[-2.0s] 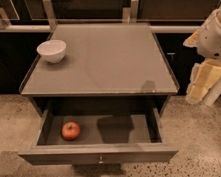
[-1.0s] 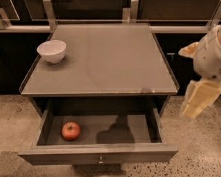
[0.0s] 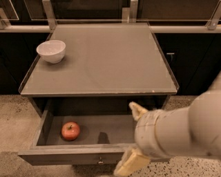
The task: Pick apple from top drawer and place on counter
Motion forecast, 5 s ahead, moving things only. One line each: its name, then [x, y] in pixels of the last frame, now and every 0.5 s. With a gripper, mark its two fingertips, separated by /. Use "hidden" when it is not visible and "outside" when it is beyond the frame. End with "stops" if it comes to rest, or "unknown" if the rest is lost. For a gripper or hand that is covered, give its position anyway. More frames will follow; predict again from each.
robot gripper: [131, 104]/[117, 174] [115, 121]/[101, 176] [114, 118]/[98, 175] [111, 112]/[95, 166] [107, 101]/[91, 146] [104, 97]/[89, 140] [106, 96]/[88, 139] [104, 99]/[85, 140] [102, 100]/[83, 139] [97, 99]/[80, 137] [95, 103]/[78, 139]

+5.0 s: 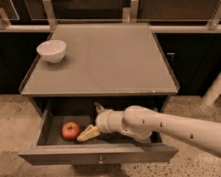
red apple: [71, 131] [71, 131] [71, 131] [71, 131] [71, 131] [71, 129] [72, 123] [72, 123] [74, 122] [77, 121] [81, 119]
robot gripper: [95, 103]/[78, 139] [94, 104]/[76, 139] [92, 105]/[74, 140] [89, 106]/[71, 141] [85, 108]/[66, 142] [82, 110]/[65, 140] [77, 114]/[67, 132] [77, 114]/[67, 131] [79, 113]/[69, 130] [82, 111]/[72, 130] [86, 108]/[75, 129]

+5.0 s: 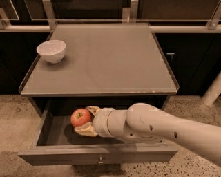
red apple: [81, 119] [80, 114] [75, 104] [73, 85] [78, 66] [90, 58] [106, 56] [113, 63] [116, 68] [115, 71] [114, 72]
robot gripper: [86, 108]/[75, 129] [85, 101]/[73, 127] [80, 90]/[68, 119] [78, 71]/[67, 100] [84, 53]/[73, 81] [96, 45]/[84, 72] [114, 45]/[99, 70] [121, 54]/[105, 74] [124, 60]/[107, 77] [123, 63]/[106, 79] [122, 64]/[105, 80]

